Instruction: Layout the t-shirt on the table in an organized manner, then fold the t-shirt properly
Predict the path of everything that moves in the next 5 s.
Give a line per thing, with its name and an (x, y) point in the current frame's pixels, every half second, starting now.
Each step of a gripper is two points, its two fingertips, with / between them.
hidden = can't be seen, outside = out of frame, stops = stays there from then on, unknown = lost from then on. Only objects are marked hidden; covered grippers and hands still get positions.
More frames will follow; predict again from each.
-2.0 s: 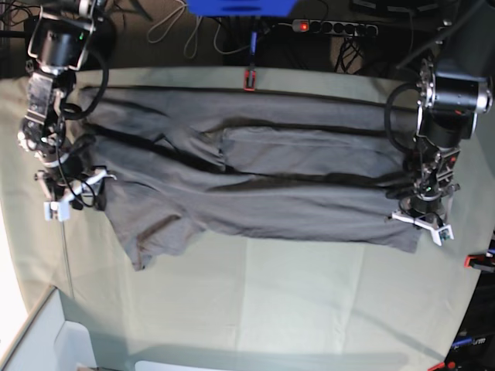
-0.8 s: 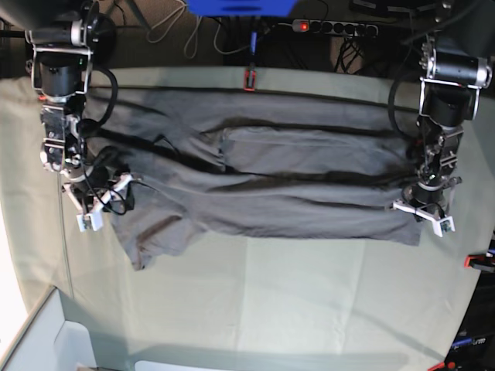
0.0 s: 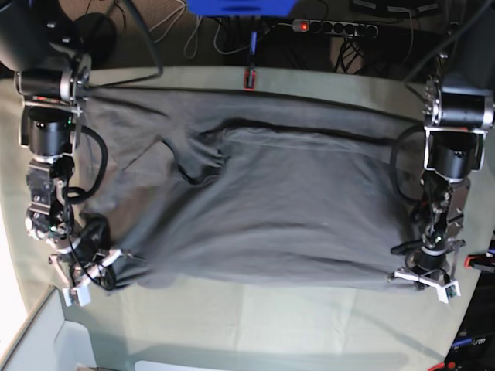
grey t-shirt: (247, 191) (248, 179) (247, 155) (244, 150) stops
robot's left gripper: (423, 285)/(422, 285) (418, 274)/(417, 275) (433, 219)/(432, 219) (429, 198)/(428, 198) (432, 186)/(431, 186) (434, 179)/(433, 180) (442, 172)/(426, 182) (441, 164)/(416, 179) stops
robot's right gripper: (112, 283)/(110, 283) (99, 248)/(98, 248) (110, 180)/(108, 181) (111, 152)/(109, 152) (113, 140)/(111, 140) (116, 134)/(115, 135) (94, 155)/(69, 158) (120, 206)/(99, 207) (115, 187)/(109, 188) (109, 200)/(107, 200) (103, 196)/(101, 196)

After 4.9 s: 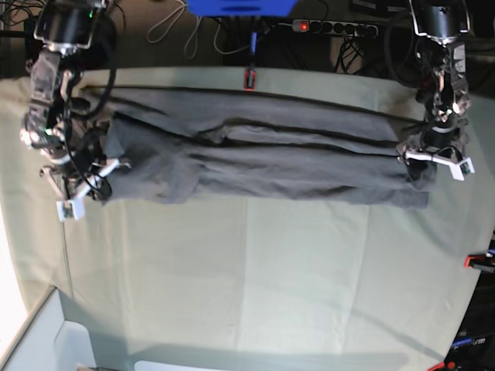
grey t-shirt: (242, 147) (242, 147) (242, 147) (241, 147) (243, 145) (243, 145) (243, 145) (243, 145) (243, 145) (221, 145) (208, 144)
robot's left gripper: (441, 161)/(416, 176) (442, 157)/(416, 172) (442, 158)/(417, 173) (441, 159)/(416, 174) (441, 159)/(416, 174) (442, 160)/(417, 175) (453, 159)/(427, 177) (448, 158)/(422, 176) (422, 166)/(419, 167) (349, 205)/(346, 205) (247, 157)/(243, 156)
robot's right gripper: (105, 196)/(103, 196) (107, 196)/(97, 196) (115, 201)/(101, 200) (102, 208)/(101, 208) (98, 174)/(97, 174) (98, 152)/(97, 152) (99, 135)/(98, 135) stops

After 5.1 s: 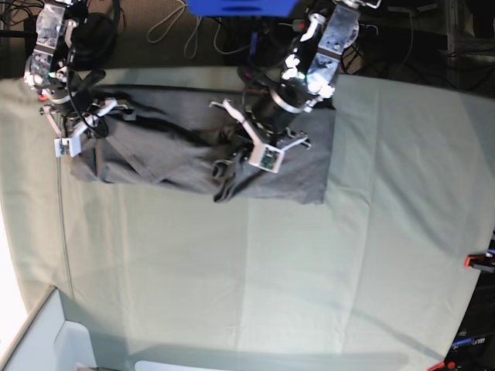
grey t-shirt: (206, 144) (205, 143) (204, 143) (203, 143) (203, 143) (203, 143) (210, 143) (224, 146) (255, 152) (257, 151) (259, 149)
robot's left gripper: (237, 157)/(233, 155) (235, 158)/(217, 150) (235, 188)/(200, 171) (272, 160)/(248, 150) (209, 146)/(188, 128) (340, 184)/(315, 177) (421, 176)/(398, 182) (422, 173)/(400, 179) (435, 155)/(412, 159) (455, 143)/(434, 149) (455, 143)/(434, 148)
robot's right gripper: (101, 135)/(100, 135) (104, 135)/(96, 135) (98, 155)/(75, 155) (90, 158)/(66, 157) (94, 143)/(73, 141) (105, 141)/(84, 140) (116, 138)/(114, 138) (151, 167)/(149, 168) (266, 180)/(264, 181) (297, 183)/(295, 185) (314, 157)/(303, 166)

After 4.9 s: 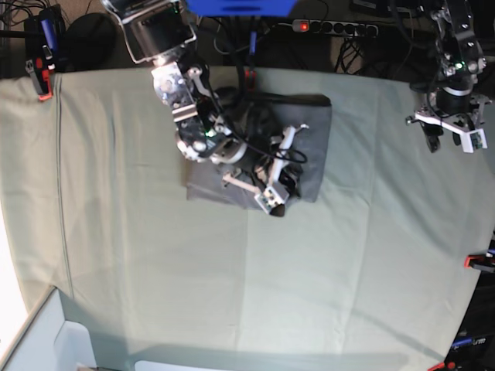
grey t-shirt: (259, 149) (259, 149) (259, 150) (258, 150) (258, 150) (258, 150) (265, 149) (271, 149) (277, 148) stops
robot's left gripper: (455, 142)/(434, 148) (455, 143)/(434, 149) (442, 147)/(421, 153) (369, 170)/(344, 169) (323, 164)/(287, 160) (310, 167)/(293, 167) (303, 165)/(302, 165) (333, 168)/(332, 168) (343, 170)/(342, 170) (343, 160)/(342, 160) (343, 160)/(342, 160)
robot's right gripper: (298, 171)/(294, 174) (301, 184)/(279, 200) (291, 133)/(270, 146) (286, 133)/(264, 148) (226, 141)/(202, 154) (223, 129)/(200, 141) (223, 127)/(200, 139) (223, 128)/(199, 141) (223, 128)/(200, 141) (226, 155)/(203, 168) (232, 160)/(230, 161)

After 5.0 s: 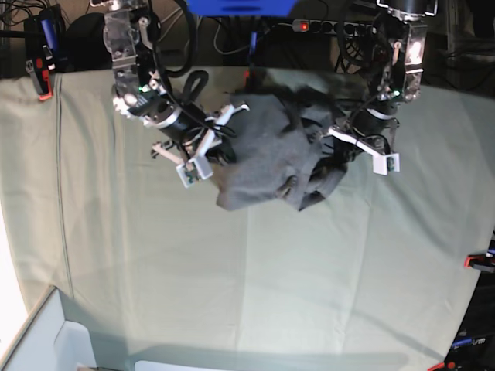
grey t-shirt: (278, 148) (277, 148) (274, 148) (272, 148) (274, 147) (270, 146) (267, 148) (251, 151) (213, 158) (193, 160) (194, 163)
robot's left gripper: (343, 160)/(342, 160) (341, 160)/(340, 160) (339, 160)/(338, 160) (345, 158)/(333, 161) (352, 158)/(328, 162) (326, 157)/(298, 159) (314, 157)/(300, 159) (288, 178)/(284, 178) (230, 201)/(227, 197) (181, 190)/(180, 186) (189, 202)/(188, 197)
robot's right gripper: (232, 160)/(230, 161) (217, 152)/(216, 152) (236, 188)/(235, 188) (212, 178)/(210, 178) (240, 126)/(239, 127) (230, 131)/(229, 132) (199, 127)/(198, 128) (99, 139)/(98, 140) (48, 130)/(47, 130) stops

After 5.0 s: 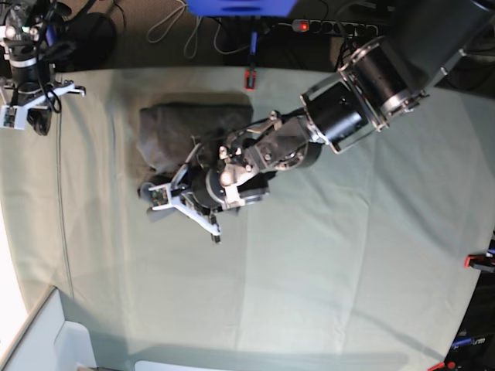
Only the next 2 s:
robot's left gripper: (189, 202)/(188, 197) (178, 226)/(175, 197) (213, 281)/(195, 253) (354, 173)/(353, 173) (357, 45)/(357, 45)
robot's right gripper: (45, 132)/(44, 132) (45, 137)/(44, 137) (43, 136)/(41, 136) (38, 94)/(37, 94) (91, 38)/(90, 38)

